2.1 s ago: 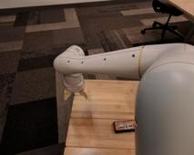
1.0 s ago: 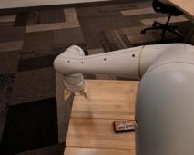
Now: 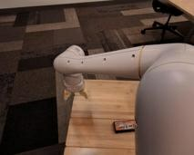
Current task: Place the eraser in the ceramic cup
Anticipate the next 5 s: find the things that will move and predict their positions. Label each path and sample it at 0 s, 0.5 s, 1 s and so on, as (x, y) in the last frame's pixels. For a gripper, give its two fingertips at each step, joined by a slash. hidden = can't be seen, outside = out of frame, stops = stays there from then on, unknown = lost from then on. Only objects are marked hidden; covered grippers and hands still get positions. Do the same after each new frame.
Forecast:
robot's right gripper: (67, 102)/(86, 100) (67, 102)/(86, 100) (67, 102)/(86, 100) (67, 102)/(86, 100) (67, 102)/(86, 100) (73, 106)/(91, 100) (82, 112)/(95, 99) (86, 112)/(92, 96) (86, 112)/(92, 96) (91, 116)/(96, 99) (102, 123)/(102, 105)

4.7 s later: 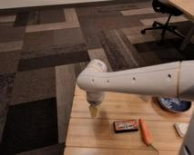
black eraser with orange label: (126, 126) (126, 126) (126, 126) (126, 126) (126, 126) (126, 126) (126, 126) (128, 122) (129, 113) (133, 108) (143, 95)
robot's right gripper: (95, 119)/(99, 102) (103, 125)/(103, 106) (103, 125)/(103, 107) (107, 128)/(104, 110) (116, 134)/(109, 116) (118, 133)/(110, 116) (117, 134)/(112, 121) (116, 121)/(116, 120) (120, 110)/(119, 109) (122, 107)/(121, 106) (134, 89)/(134, 88)

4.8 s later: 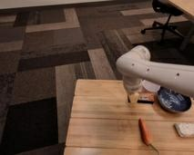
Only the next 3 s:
black eraser with orange label: (141, 97) (145, 92) (150, 87) (152, 84) (153, 82) (154, 83) (154, 84)
robot's right gripper: (129, 98)/(129, 96) (134, 89)/(134, 88) (138, 87)/(138, 86) (140, 85)/(139, 84) (141, 84)/(140, 83) (141, 86)/(141, 85) (144, 91)/(138, 80)

